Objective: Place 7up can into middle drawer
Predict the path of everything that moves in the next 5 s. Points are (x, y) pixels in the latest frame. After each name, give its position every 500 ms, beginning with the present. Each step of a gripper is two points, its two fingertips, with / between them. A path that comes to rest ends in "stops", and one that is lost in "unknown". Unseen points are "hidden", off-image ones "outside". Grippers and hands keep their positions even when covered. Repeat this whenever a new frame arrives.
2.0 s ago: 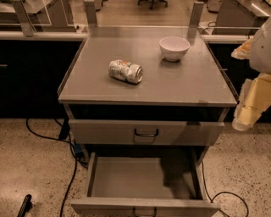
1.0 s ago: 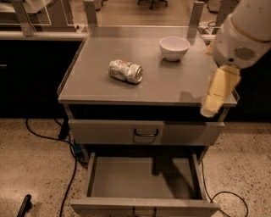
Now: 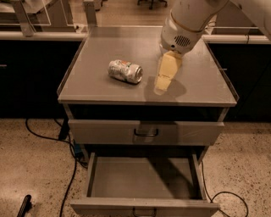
robot gripper with yellow fingers: (159, 92)/(162, 47) (161, 92)/(166, 51) (156, 86)/(162, 49) (148, 80)/(155, 47) (142, 80)/(148, 49) (135, 80)/(140, 51) (130, 81)/(136, 55) (127, 83)/(134, 58) (126, 84)/(133, 59) (127, 80)/(132, 62) (128, 79)/(131, 63)

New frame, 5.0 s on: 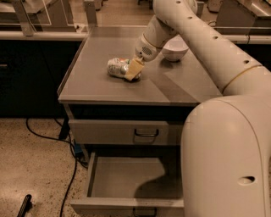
silver 7up can: (124, 69) (127, 70) (138, 72) (144, 80) (149, 89) (153, 97) (152, 106) (163, 127) (170, 141) (171, 150) (170, 158)
robot gripper with yellow fingers: (128, 79)/(131, 63) (133, 79)/(136, 63) (146, 82)/(149, 65) (152, 92)/(154, 74) (158, 102)/(160, 83) (160, 112)/(163, 91) (158, 122)/(162, 99) (165, 145)/(175, 123) (169, 159)/(180, 140) (169, 166)/(180, 150) (168, 173)/(178, 159)

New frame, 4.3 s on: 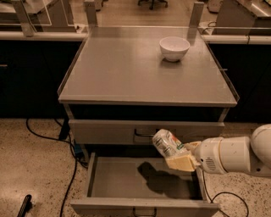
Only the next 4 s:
silver 7up can: (171, 147) (171, 155) (170, 164) (168, 171) (163, 175) (159, 178) (158, 179) stops
robot gripper with yellow fingers: (169, 164)/(181, 147) (168, 171)/(179, 156) (167, 178)/(177, 165) (165, 183)/(174, 173) (162, 186)/(170, 177) (159, 188)/(166, 178) (157, 188)/(164, 178) (157, 188)/(164, 178) (155, 189)/(163, 175)

